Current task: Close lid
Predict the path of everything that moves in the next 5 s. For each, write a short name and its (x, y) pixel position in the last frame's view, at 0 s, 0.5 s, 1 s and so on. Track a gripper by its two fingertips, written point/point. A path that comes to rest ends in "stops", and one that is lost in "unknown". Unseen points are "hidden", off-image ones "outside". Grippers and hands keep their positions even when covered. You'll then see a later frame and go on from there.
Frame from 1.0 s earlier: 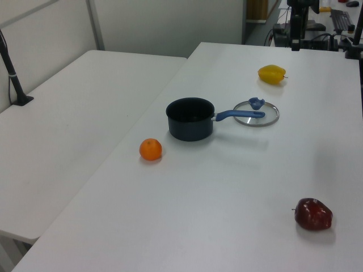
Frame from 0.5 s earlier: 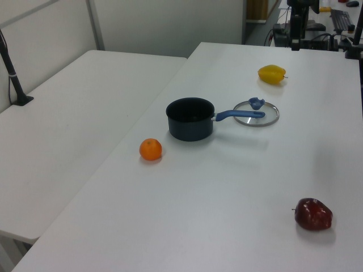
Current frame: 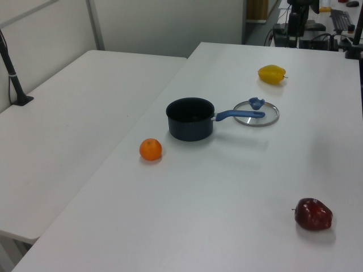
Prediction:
glass lid with blue knob: (256, 112) (256, 112) (256, 112) (255, 113) (254, 113) (254, 113) (254, 110) (252, 92) (236, 67) (207, 72) (192, 94)
gripper: (299, 40)/(292, 51) (291, 73)/(283, 84) (270, 90)/(261, 101) (261, 98)/(252, 109) (262, 96)/(252, 106) (262, 101)/(252, 111) (259, 104)/(252, 111) (256, 86)/(249, 92) (241, 59)/(233, 65) (211, 64)/(205, 71) (194, 86)/(188, 94)

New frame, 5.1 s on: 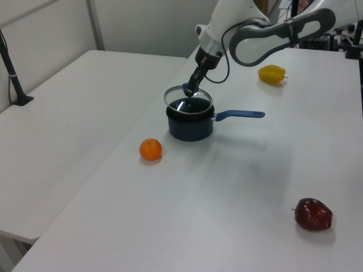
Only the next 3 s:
glass lid with blue knob: (188, 99) (188, 104) (190, 107) (192, 109) stops
gripper: (193, 90)/(187, 98) (193, 96)/(187, 104) (194, 99)/(188, 107) (197, 99)/(189, 110) (204, 92)/(195, 104) (253, 65)/(245, 78) (285, 47)/(278, 60)

